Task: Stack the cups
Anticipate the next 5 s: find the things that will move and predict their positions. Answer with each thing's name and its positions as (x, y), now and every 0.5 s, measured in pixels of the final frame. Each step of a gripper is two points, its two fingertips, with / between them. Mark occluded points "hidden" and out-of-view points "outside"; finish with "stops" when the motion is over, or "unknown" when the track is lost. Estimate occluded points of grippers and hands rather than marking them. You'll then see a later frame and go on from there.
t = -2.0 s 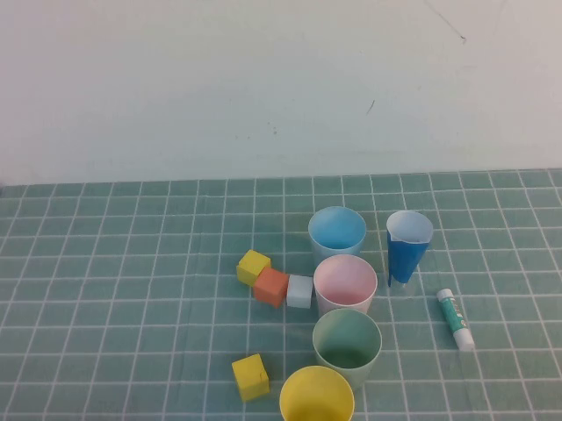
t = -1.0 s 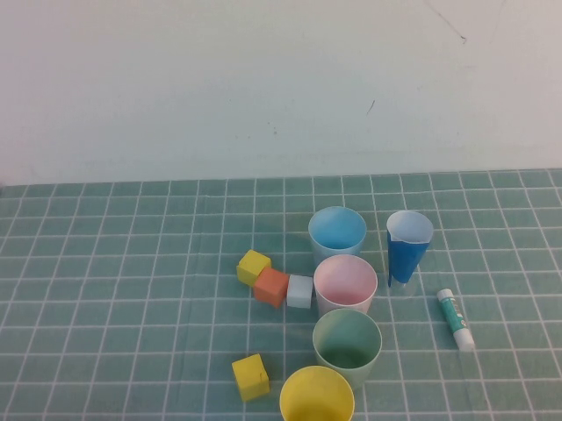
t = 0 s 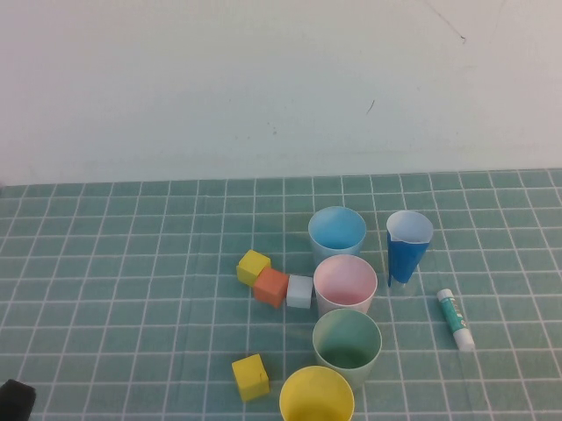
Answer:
light blue cup: (337, 239) (337, 239) (337, 239) (337, 239) (337, 239) (337, 239) (337, 239) (336, 240) (328, 225) (325, 216) (348, 246)
robot's left gripper: (30, 392)/(30, 392) (40, 356)/(40, 356) (96, 232)/(96, 232) (231, 317)/(231, 317) (289, 278)/(289, 278) (300, 220)/(331, 231) (294, 210)/(324, 216) (303, 233)/(327, 237) (320, 223)/(322, 223) (301, 204)/(303, 204) (332, 225)/(334, 225)

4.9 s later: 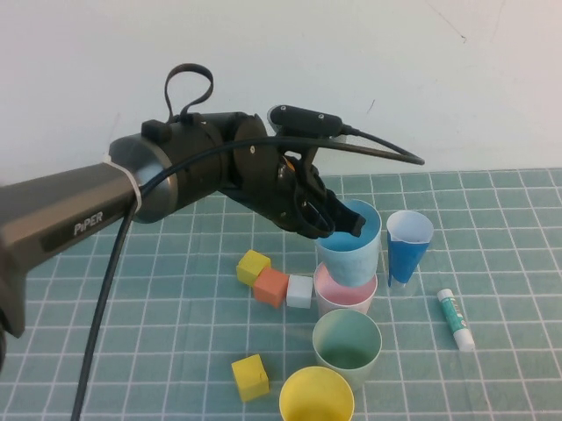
light blue cup: (349, 243) (346, 259) (345, 282) stops
green cup: (347, 348) (347, 348) (347, 348) (347, 348) (347, 348) (347, 348) (347, 348) (347, 348) (347, 351) (354, 347) (358, 345)
robot's left gripper: (331, 227)/(334, 227) (330, 241)/(332, 242) (301, 190)/(316, 195) (215, 197)/(215, 197) (121, 344)/(122, 344) (110, 368)/(110, 368) (98, 368)/(98, 369) (96, 375)/(96, 376) (99, 393)/(100, 393) (100, 395)/(100, 395) (101, 389)/(101, 389)
robot's right gripper: outside outside outside outside outside (476, 391)/(476, 391) (425, 341)/(425, 341) (379, 341)/(407, 307) (355, 347)/(378, 327) (391, 320)/(392, 318) (363, 328)/(364, 326)

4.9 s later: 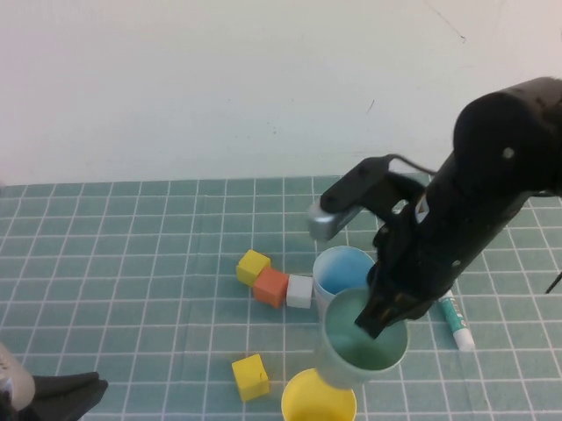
green cup: (363, 339) (339, 371) (326, 398) (354, 379) (374, 262) (368, 231) (349, 255) (348, 268) stops
yellow cup: (319, 403) (319, 403) (324, 404) (351, 385) (372, 269) (366, 238) (348, 263) (347, 276) stops
robot's left gripper: (101, 389)/(101, 389) (101, 389)/(101, 389) (100, 388)/(100, 388) (100, 388)/(100, 388) (100, 389)/(100, 389) (103, 389)/(103, 389) (102, 383)/(103, 383) (100, 395)/(100, 395) (99, 399)/(99, 399) stops
robot's right gripper: (377, 316)/(378, 315) (339, 356)/(342, 351) (329, 389)/(351, 356) (364, 393)/(366, 389) (382, 202)/(384, 199) (375, 220)/(377, 217) (357, 237)/(367, 224) (380, 159)/(383, 155) (428, 144)/(430, 141) outside outside

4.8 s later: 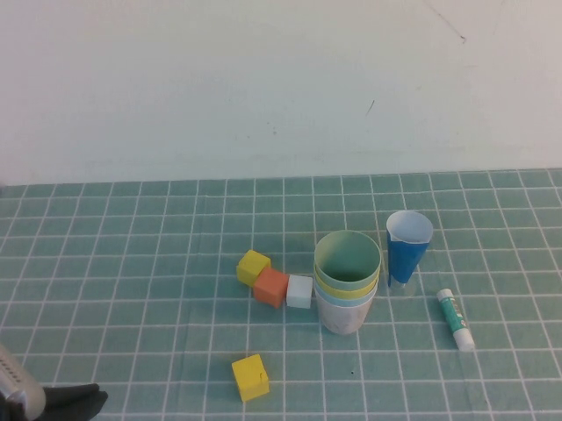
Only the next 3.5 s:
robot's left gripper: (99, 401)/(99, 401) (99, 401)/(99, 401) (99, 401)/(99, 401) (99, 401)/(99, 401) (99, 401)/(99, 401) (94, 404)/(94, 405) (39, 406)/(39, 406) outside

